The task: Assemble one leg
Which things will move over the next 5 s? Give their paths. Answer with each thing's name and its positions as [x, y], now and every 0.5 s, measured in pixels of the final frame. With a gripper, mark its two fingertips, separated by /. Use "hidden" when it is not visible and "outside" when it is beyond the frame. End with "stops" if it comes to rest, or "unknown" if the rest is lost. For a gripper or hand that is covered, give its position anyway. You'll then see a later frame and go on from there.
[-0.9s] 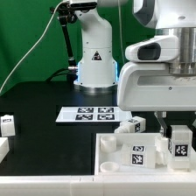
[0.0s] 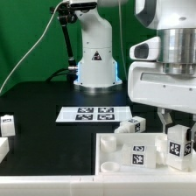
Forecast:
gripper: [174, 135]/[191, 138] [173, 135]/[183, 140] [168, 133]/[189, 143] [164, 134]/outside [163, 136]/outside [159, 138]/outside [159, 139]/[187, 137] [164, 139]/[182, 138] [174, 138]/[190, 141] [177, 137]/[187, 141] [173, 134]/[194, 141]

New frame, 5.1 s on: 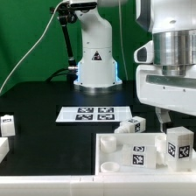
gripper: [171, 133]/outside [165, 136]/outside [160, 139]/outside [165, 140]/[189, 139] [168, 140]/[186, 140] [172, 139]/[189, 142] [177, 137]/[187, 142] [168, 133]/outside [163, 137]/outside [160, 140]/outside [164, 140]/[194, 140]

